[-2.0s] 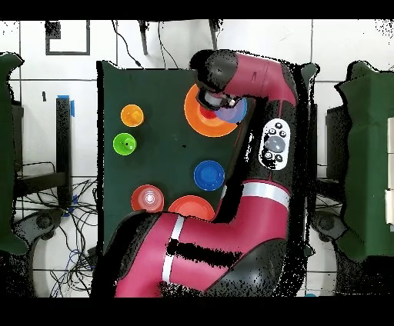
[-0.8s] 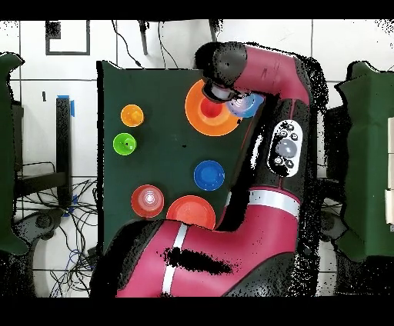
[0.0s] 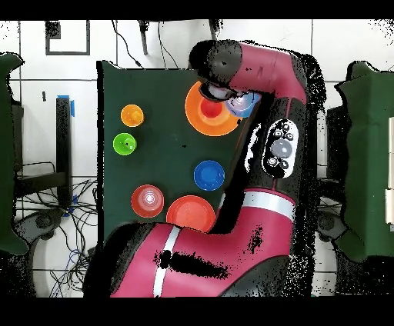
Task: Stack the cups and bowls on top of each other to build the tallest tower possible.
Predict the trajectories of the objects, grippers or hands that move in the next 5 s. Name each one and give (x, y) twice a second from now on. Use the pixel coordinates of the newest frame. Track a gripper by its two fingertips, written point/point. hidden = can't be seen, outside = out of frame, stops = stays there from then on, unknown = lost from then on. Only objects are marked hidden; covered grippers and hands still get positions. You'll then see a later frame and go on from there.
translucent blue cup: (244, 100) (237, 100) (232, 103) (230, 104) (230, 105) (226, 104) (222, 103) (220, 104) (215, 105) (212, 105) hidden
gripper: (230, 88)/(230, 88) (224, 88)/(224, 88) (219, 91)/(219, 91) (217, 94)/(217, 94) (217, 94)/(217, 94) (214, 94)/(214, 94) (210, 93)/(210, 93) (208, 94)/(208, 94) (199, 97)/(199, 97) (195, 98)/(195, 98) (198, 97)/(198, 97)

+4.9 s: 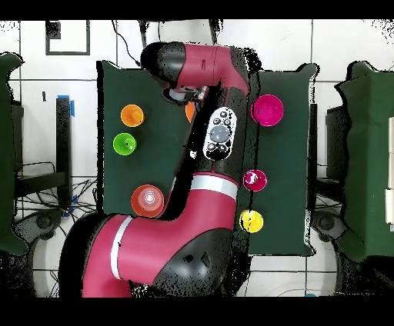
gripper: (198, 97)/(198, 97) (199, 97)/(199, 97) (198, 97)/(198, 97) (199, 97)/(199, 97) (199, 98)/(199, 98) (199, 98)/(199, 98) (199, 98)/(199, 98) (199, 98)/(199, 98) (199, 98)/(199, 98) (194, 96)/(206, 100) (194, 96)/(206, 100)

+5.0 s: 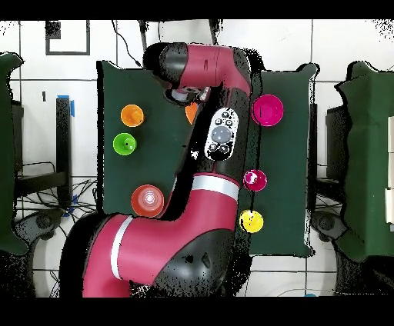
gripper: (194, 96)/(206, 100) (195, 96)/(207, 100) (196, 85)/(209, 90) (193, 80)/(206, 85) (184, 88)/(197, 94) (174, 87)/(187, 92) (174, 84)/(187, 89) (175, 81)/(188, 87) (172, 82)/(185, 88) (170, 88)/(183, 93) (164, 94)/(177, 99)

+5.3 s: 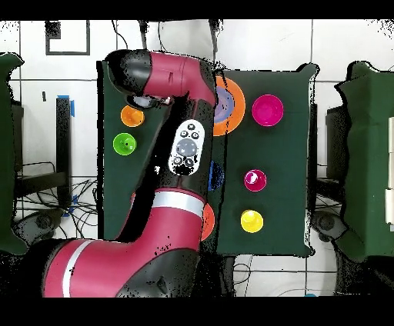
gripper: (157, 94)/(169, 99) (148, 93)/(160, 99) (150, 95)/(161, 101) (152, 99)/(163, 105) (153, 100)/(164, 105) (148, 99)/(159, 105) (139, 100)/(151, 106) (141, 103)/(152, 108) (142, 103)/(153, 108) (144, 110)/(155, 115) (147, 110)/(158, 115)

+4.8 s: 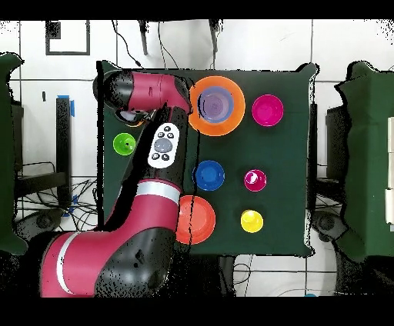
small orange cup: (132, 116) (130, 119) (126, 121) (130, 117) stops
gripper: (147, 113)/(157, 118) (145, 110)/(156, 115) (139, 113)/(150, 117) (137, 108)/(148, 112) (146, 101)/(157, 106) (149, 102)/(160, 108) (146, 104)/(157, 110) (138, 101)/(149, 106) (136, 101)/(147, 107) (141, 107)/(152, 113) (139, 112)/(150, 118)

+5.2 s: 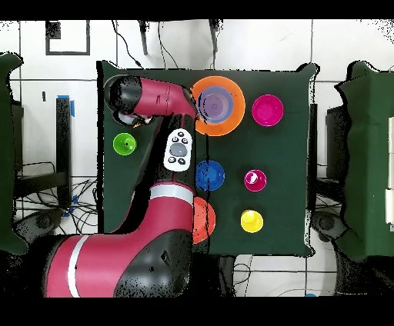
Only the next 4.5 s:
gripper: (137, 113)/(148, 119) (137, 113)/(147, 119) (137, 114)/(148, 120) (138, 115)/(148, 121) (139, 118)/(149, 124) (141, 121)/(151, 126) (144, 124)/(149, 126) (145, 120)/(145, 120) (148, 113)/(148, 113) (170, 94)/(170, 94)

